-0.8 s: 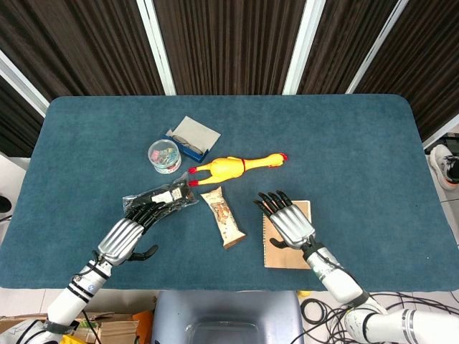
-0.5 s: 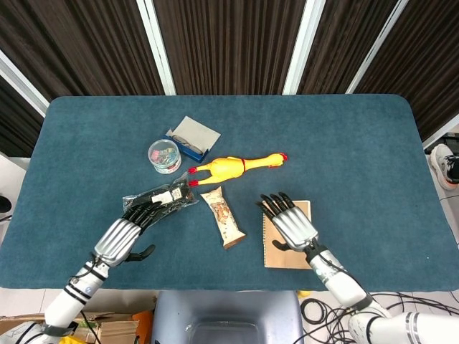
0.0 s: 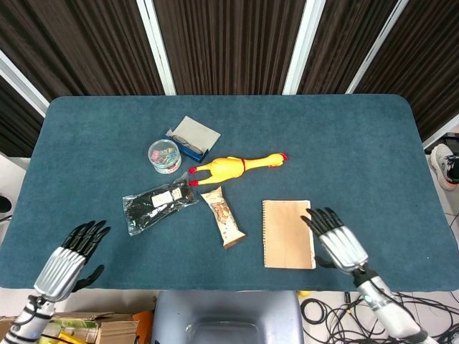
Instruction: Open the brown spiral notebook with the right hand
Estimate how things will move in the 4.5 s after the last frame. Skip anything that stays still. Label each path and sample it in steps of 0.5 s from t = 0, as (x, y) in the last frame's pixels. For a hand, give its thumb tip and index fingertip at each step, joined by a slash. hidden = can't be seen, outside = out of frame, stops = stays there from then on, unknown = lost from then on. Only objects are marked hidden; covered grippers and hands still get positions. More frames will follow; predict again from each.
brown spiral notebook: (288, 234) (288, 234) (288, 234) (286, 231) (281, 224) (278, 221) (268, 221) (259, 223) stops
left robot hand: (103, 267)/(110, 228) (93, 277)/(98, 240) (92, 277)/(97, 240) (91, 277)/(95, 239) (89, 277)/(93, 239) (86, 276)/(88, 238) (81, 274)/(81, 236) (75, 273)/(72, 235) (69, 272)/(63, 233) (58, 277)/(52, 237)
right robot hand: (316, 258)/(301, 216) (323, 277)/(310, 244) (315, 273)/(303, 243) (308, 266)/(297, 240) (303, 254)/(292, 228) (285, 247)/(267, 220) (242, 240)/(223, 220) (221, 242)/(197, 220) (235, 238)/(209, 209) (323, 252)/(313, 211)

